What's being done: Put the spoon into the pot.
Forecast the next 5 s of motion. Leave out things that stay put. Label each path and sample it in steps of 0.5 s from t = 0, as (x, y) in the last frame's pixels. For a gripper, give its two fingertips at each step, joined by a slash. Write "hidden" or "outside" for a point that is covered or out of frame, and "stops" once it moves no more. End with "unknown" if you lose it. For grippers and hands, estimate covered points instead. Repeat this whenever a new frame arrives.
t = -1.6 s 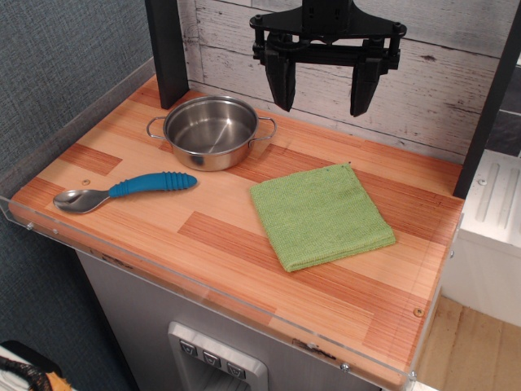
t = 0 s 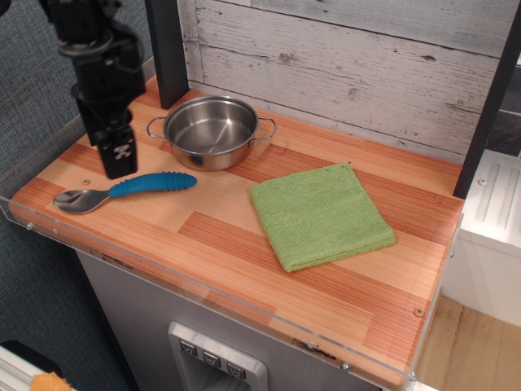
blue-handled metal spoon: (125, 190) (125, 190) (125, 190) (125, 190) (125, 191) (142, 172) (173, 136) (196, 98) (221, 95) (237, 102) (239, 116)
black robot gripper: (116, 145)/(123, 177) (116, 161)/(121, 192) (121, 177)/(128, 209) (125, 188)/(130, 207) (125, 190)/(129, 205) (139, 171)/(143, 186) (167, 137)/(173, 151) (191, 101)/(198, 114) (217, 99)/(224, 111) (233, 106)/(240, 118) (235, 118)/(243, 131)

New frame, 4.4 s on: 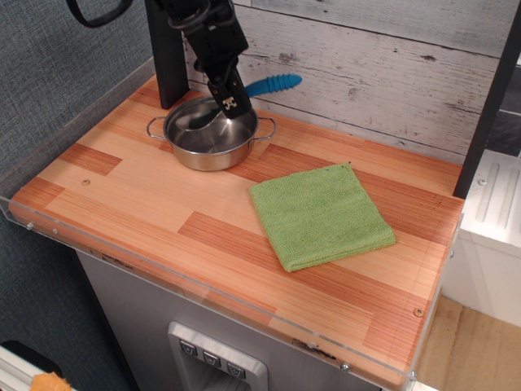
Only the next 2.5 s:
blue-handled metal spoon: (237, 99) (239, 114) (239, 121) stops
black robot gripper: (232, 103)/(239, 116) (235, 116)/(242, 129) (234, 120)/(243, 134) (223, 105)/(232, 127) (213, 93)/(234, 116) (206, 83)/(252, 97)

